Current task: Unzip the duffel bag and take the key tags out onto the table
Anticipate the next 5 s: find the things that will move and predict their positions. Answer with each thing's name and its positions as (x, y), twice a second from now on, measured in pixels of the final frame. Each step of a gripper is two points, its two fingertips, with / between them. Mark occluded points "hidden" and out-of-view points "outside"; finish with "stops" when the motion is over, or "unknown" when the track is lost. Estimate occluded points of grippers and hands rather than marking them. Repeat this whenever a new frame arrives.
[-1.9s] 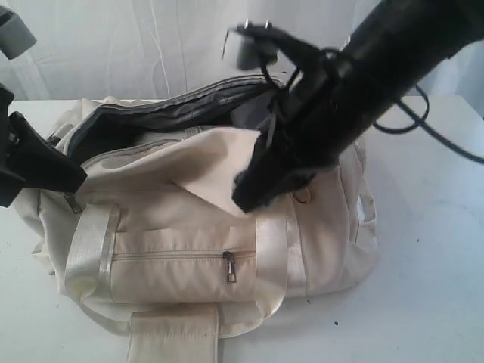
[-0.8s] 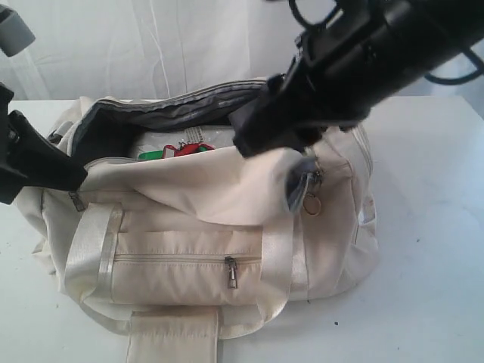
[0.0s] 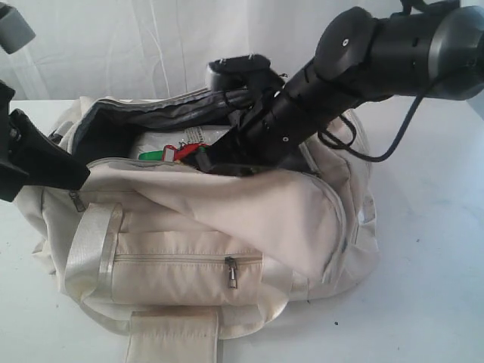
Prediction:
robot's left gripper: (82, 178)/(84, 179) (82, 179)/(84, 180) (81, 181)/(83, 182) (81, 181)/(83, 183) (81, 182)/(83, 183) (82, 182)/(84, 184) (82, 182)/(84, 183) (84, 180)/(86, 182) (90, 212)/(92, 213) (98, 273)/(100, 274) (63, 209)/(65, 210)
robot's right gripper: (214, 175)/(223, 172) (171, 236)/(179, 233) (214, 191)/(222, 187) (153, 233)/(161, 229) (113, 294)/(122, 287) (181, 152)/(190, 145) (115, 267)/(124, 261) (145, 254)/(152, 246) (212, 147)/(220, 142) (213, 141)/(221, 136) (191, 169)/(204, 158)

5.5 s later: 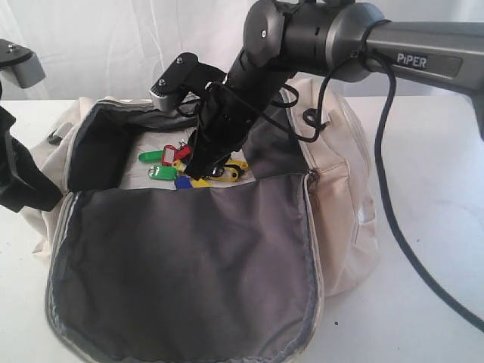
ring of colourful key tags: (194, 166) (194, 166) (193, 166) (199, 156) (213, 126) (236, 68) (374, 127) (475, 203) (441, 255) (398, 290) (394, 302)
robot's left gripper: (53, 200)/(55, 201) (56, 200)/(59, 201) (58, 200)/(61, 201) (62, 199)/(64, 200) (70, 202)/(72, 203) (71, 203)/(73, 204) (72, 203)/(74, 204) (72, 202)/(74, 204) (73, 202)/(76, 203) (74, 202)/(76, 203) (78, 200)/(80, 202)
robot's right gripper: (192, 171)/(203, 155) (201, 174)/(207, 134) (198, 186)/(195, 148) (197, 176)/(202, 161) (200, 132)/(207, 121) (226, 53)/(237, 40) (369, 112)/(383, 95) outside (441, 253)/(456, 238) (385, 289)/(396, 275) (362, 315)/(374, 302)

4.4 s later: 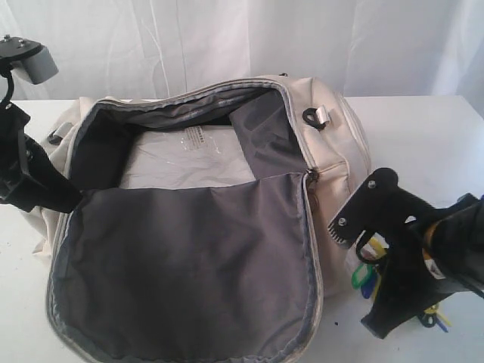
ring of colourful key tags: (399, 287) (395, 299) (390, 311) (389, 316) stops
robot's left gripper: (74, 202)/(76, 203) (78, 200)/(80, 202) (78, 200)/(80, 202) (79, 200)/(81, 202) (98, 185)/(100, 186) (110, 161)/(112, 162) (110, 160)/(112, 161) (27, 70)/(29, 71) outside outside outside
robot's right gripper: (390, 279)/(401, 265) (367, 312)/(378, 299) (372, 299)/(409, 271) (406, 199)/(407, 199) outside outside outside stops

